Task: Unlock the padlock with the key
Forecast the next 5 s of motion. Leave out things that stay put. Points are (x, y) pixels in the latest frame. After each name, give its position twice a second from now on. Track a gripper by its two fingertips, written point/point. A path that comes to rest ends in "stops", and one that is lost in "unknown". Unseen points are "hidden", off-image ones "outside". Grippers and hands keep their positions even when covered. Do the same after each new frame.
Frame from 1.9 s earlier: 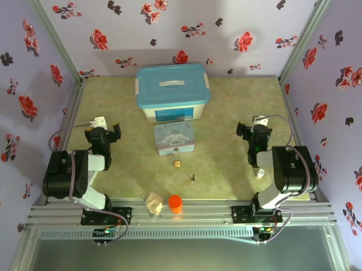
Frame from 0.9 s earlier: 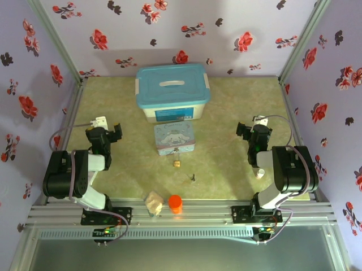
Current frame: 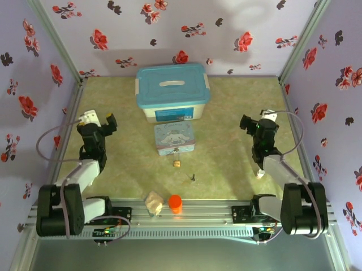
small metal key: (193, 178) (193, 178) hidden hidden hidden hidden hidden hidden hidden hidden (155, 155)
robot's left gripper: (88, 121)/(108, 115) (118, 130)/(135, 124) (145, 147)/(163, 146) (150, 149)/(167, 148) (151, 150)/(168, 148) (150, 150)/(167, 147) (150, 150)/(167, 147) (164, 146)/(175, 139) (168, 150)/(168, 135) (160, 149)/(156, 134) (155, 149)/(153, 140)
robot's right gripper: (249, 116)/(268, 123) (215, 139)/(230, 142) (194, 170)/(205, 169) (191, 177)/(199, 175) (196, 180)/(203, 179) (198, 179)/(201, 178) (204, 174)/(204, 174) (196, 150)/(196, 150) (168, 145)/(168, 145) (155, 150)/(155, 150) (156, 154)/(156, 154)

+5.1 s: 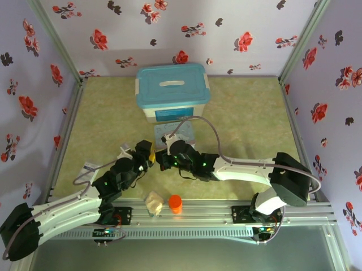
small metal key: (155, 155) (155, 154) (156, 150) (162, 143) (162, 139) (161, 139) (159, 139) (175, 143) (190, 152) (197, 157) (199, 159)
robot's left gripper: (154, 149)/(153, 141) (153, 147)/(153, 147) (152, 142)/(152, 142) (160, 136)/(160, 136) (161, 133)/(161, 133) (161, 133)/(161, 133) (157, 135)/(158, 135) (145, 132)/(156, 129) (162, 155)/(174, 156) (172, 159)/(180, 161) (176, 159)/(182, 160)
robot's right gripper: (156, 153)/(156, 153) (158, 154)/(158, 154) (159, 150)/(172, 146) (165, 145)/(169, 143) (163, 142)/(164, 140) (162, 140)/(162, 139) (162, 141)/(162, 141) (174, 142)/(174, 142) (197, 154)/(197, 154) (200, 158)/(200, 158) (202, 160)/(202, 160)

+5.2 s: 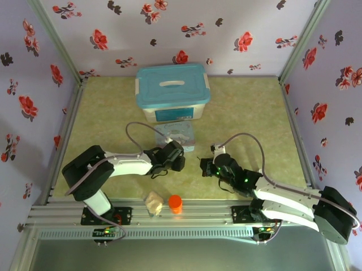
small metal key: (200, 159) (200, 160) (195, 164) (188, 165) (183, 161) (181, 162) (180, 162) (180, 160) (181, 158) stops
robot's left gripper: (175, 160)/(182, 161) (177, 160)/(181, 161) (178, 159)/(180, 159) (178, 157)/(180, 156) (178, 154)/(180, 153) (176, 153)/(177, 152) (176, 151)/(178, 150) (178, 149)/(179, 148) stops
robot's right gripper: (202, 159)/(202, 159) (202, 160)/(202, 160) (197, 164)/(197, 164) (190, 165)/(190, 165) (185, 162)/(185, 162) (183, 164)/(183, 164) (182, 163)/(182, 163) (182, 161)/(182, 161) (183, 158)/(183, 158) stops

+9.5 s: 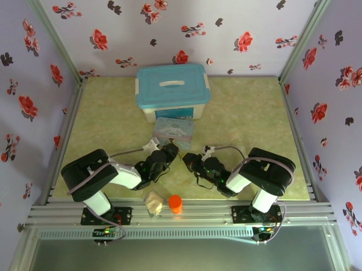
small metal key: (180, 156) (181, 157) (184, 157) (191, 158) (200, 164) (203, 165) hidden hidden hidden hidden hidden
brass padlock: (174, 147) (176, 149) (178, 150) (183, 154) hidden hidden hidden hidden (193, 162) stops
light blue cartoon tin box: (173, 133) (174, 134) (176, 136) (183, 139) (184, 140) (189, 140) stops
robot's left gripper: (177, 147)/(178, 146) (176, 147)/(177, 146) (180, 149)/(181, 148) (184, 155)/(185, 154) (184, 160)/(186, 159) (195, 161)/(198, 159) (186, 156)/(191, 152) (175, 157)/(182, 154) (177, 158)/(185, 156) stops
robot's right gripper: (182, 155)/(182, 155) (181, 155)/(181, 155) (182, 156)/(182, 156) (190, 158)/(190, 158) (203, 159)/(203, 159) (207, 160)/(207, 160) (202, 160)/(202, 160) (205, 172)/(205, 172) (204, 176)/(204, 176) (203, 175)/(208, 174) (201, 178)/(208, 175)

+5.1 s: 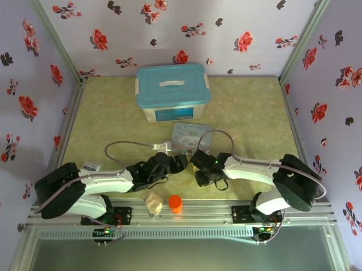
robot's left gripper: (180, 160)/(188, 158) (181, 159)/(188, 157) (181, 159)/(188, 157) (183, 152)/(190, 149) (183, 154)/(186, 145) (179, 156)/(176, 145) (172, 152)/(171, 146) (172, 153)/(171, 150) (171, 152)/(171, 152) (170, 144)/(170, 144) (177, 144)/(177, 144)
robot's right gripper: (201, 180)/(209, 177) (205, 179)/(207, 178) (207, 177)/(207, 177) (200, 161)/(200, 161) (186, 148)/(186, 148) (176, 148)/(176, 148) (176, 151)/(176, 151) (176, 153)/(176, 153) (176, 153)/(176, 153) (180, 150)/(184, 149) (179, 151)/(180, 149)

